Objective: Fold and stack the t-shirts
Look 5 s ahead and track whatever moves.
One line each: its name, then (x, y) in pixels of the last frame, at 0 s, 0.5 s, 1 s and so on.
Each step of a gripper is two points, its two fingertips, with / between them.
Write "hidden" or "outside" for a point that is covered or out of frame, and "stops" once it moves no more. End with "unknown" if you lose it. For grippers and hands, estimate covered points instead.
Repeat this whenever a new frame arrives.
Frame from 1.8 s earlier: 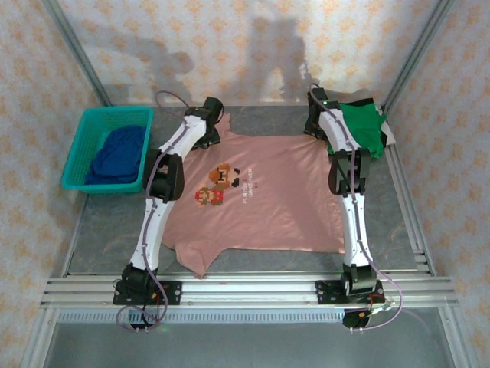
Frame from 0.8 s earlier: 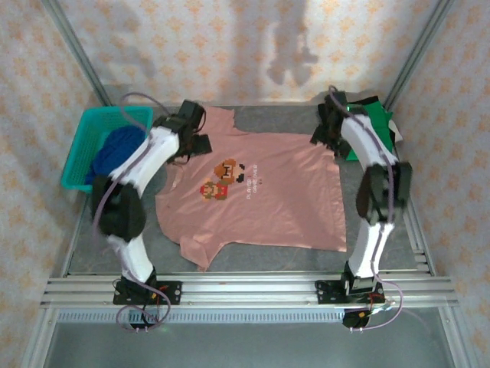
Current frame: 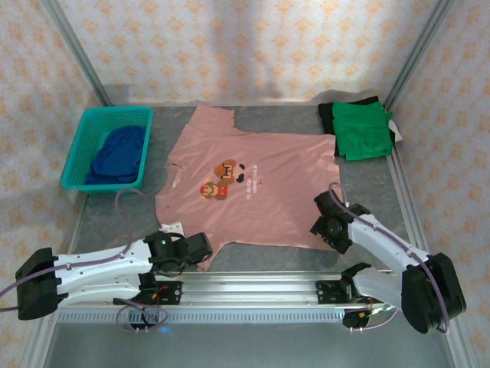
pink t-shirt with pixel-art print: (247, 187) (247, 187) (245, 179) (245, 179) (246, 177) (246, 174) (247, 171) stops
robot's left gripper: (176, 257)/(195, 251) (185, 236)/(185, 236) (176, 207)/(191, 203) (174, 247)/(189, 242) (188, 240)/(188, 240) (175, 234)/(175, 234) (170, 214)/(170, 214) (180, 178)/(180, 178) (187, 166)/(195, 166) (170, 177)/(186, 175) (165, 200)/(177, 196)
robot's right gripper: (320, 232)/(337, 244) (327, 234)/(328, 235) (321, 199)/(321, 199) (322, 206)/(322, 206) (323, 206)/(323, 206) (331, 211)/(331, 211) (330, 201)/(330, 201) (323, 186)/(324, 186) (323, 185)/(328, 186) (317, 194)/(326, 196) (322, 195)/(326, 197)

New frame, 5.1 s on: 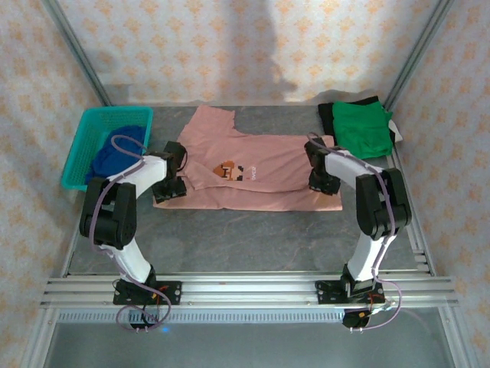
robot's left gripper: (164, 200)/(177, 196) (163, 200)/(175, 196) (162, 200)/(174, 197) (159, 212)/(171, 207) (175, 186)/(190, 179) (183, 192)/(196, 186) (194, 192)/(202, 189) (189, 200)/(199, 195) (195, 180)/(195, 180) (185, 195)/(195, 192) (194, 196)/(194, 196)
robot's right gripper: (323, 191)/(327, 192) (326, 180)/(332, 182) (326, 206)/(333, 210) (327, 215)/(335, 220) (325, 193)/(334, 199) (325, 198)/(334, 204) stops

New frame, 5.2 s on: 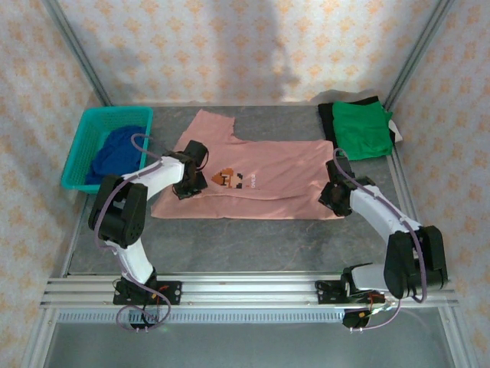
robot's left gripper: (194, 192)/(194, 192) (210, 164)/(219, 163) (186, 163)/(213, 163) (182, 191)/(197, 187) (191, 180)/(196, 178) (192, 154)/(198, 154) (158, 166)/(178, 162) (165, 189)/(181, 183) (162, 192)/(177, 186) (159, 193)/(177, 186) (165, 208)/(186, 200)
robot's right gripper: (327, 200)/(336, 206) (327, 199)/(337, 204) (319, 197)/(329, 203) (244, 178)/(255, 178) (240, 182)/(250, 182) (248, 193)/(259, 193) (224, 177)/(234, 176) (221, 172)/(222, 172) (229, 171)/(231, 171) (255, 176)/(264, 176) (309, 206)/(316, 209)

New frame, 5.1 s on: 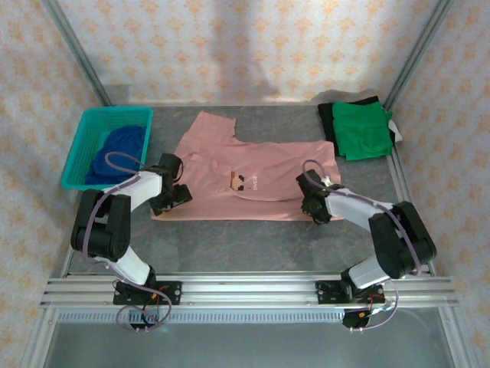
pink t-shirt with pixel-art print: (247, 176) (244, 177) (244, 177) (245, 177) (245, 176) (245, 176) (245, 176) (245, 174) (244, 176) (245, 182) (247, 188)
robot's left gripper: (164, 210)/(184, 201) (162, 212)/(182, 202) (162, 210)/(182, 201) (162, 209)/(183, 201) (162, 208)/(183, 199) (162, 207)/(183, 199) (161, 208)/(182, 200) (160, 207)/(181, 200) (153, 210)/(175, 204) (149, 230)/(171, 220) (165, 147)/(187, 139)
robot's right gripper: (313, 208)/(319, 211) (290, 199)/(298, 203) (263, 194)/(270, 196) (266, 189)/(274, 191) (272, 197)/(278, 198) (275, 182)/(280, 183) (255, 199)/(259, 199) (262, 185)/(266, 185) (286, 205)/(296, 207) (301, 224)/(313, 228) (318, 160)/(337, 168)

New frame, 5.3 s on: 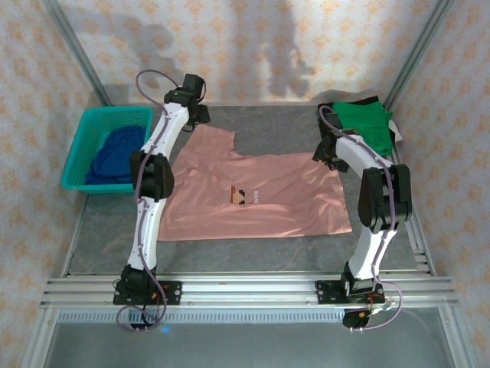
pink t-shirt with pixel-art print: (248, 192) (248, 192) (248, 192) (248, 192) (249, 192) (250, 207) (250, 209) (250, 209) (250, 207) (250, 198) (251, 198)
robot's left gripper: (184, 122)/(201, 118) (185, 132)/(199, 128) (198, 130)/(198, 130) (199, 126)/(199, 126) (180, 129)/(180, 129) (156, 174)/(156, 174) (157, 202)/(157, 202) (161, 210)/(161, 210) (163, 177)/(163, 177) (161, 146)/(161, 146) (166, 144)/(166, 144)
robot's right gripper: (323, 159)/(341, 166) (323, 152)/(337, 158) (325, 156)/(331, 158) (328, 156)/(328, 156) (333, 160)/(333, 160) (336, 185)/(337, 185) (333, 187)/(340, 192) (328, 183)/(337, 188) (331, 172)/(331, 172) (329, 164)/(329, 164) (329, 157)/(331, 158)

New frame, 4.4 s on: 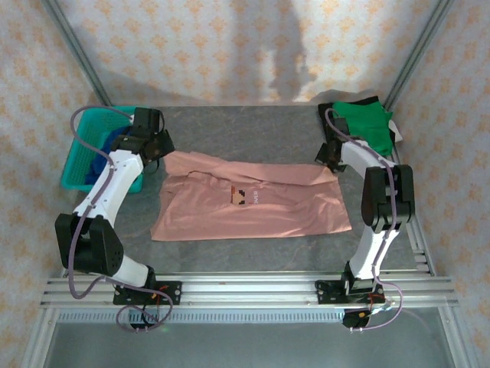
robot's left gripper: (161, 146)/(161, 146) (166, 137)/(166, 137) (165, 161)/(165, 161) (166, 163)/(166, 163) (167, 153)/(167, 153) (166, 121)/(166, 121) (163, 161)/(163, 161) (167, 204)/(167, 204) (166, 212)/(166, 212) (163, 225)/(176, 217) (186, 186)/(197, 183)
robot's right gripper: (328, 162)/(328, 162) (331, 146)/(331, 146) (331, 166)/(339, 171) (326, 169)/(331, 173) (330, 163)/(330, 163) (334, 140)/(334, 140) (334, 162)/(334, 162) (335, 174)/(336, 175) (332, 174)/(340, 179) (313, 175)/(321, 180) (308, 195)/(315, 199)

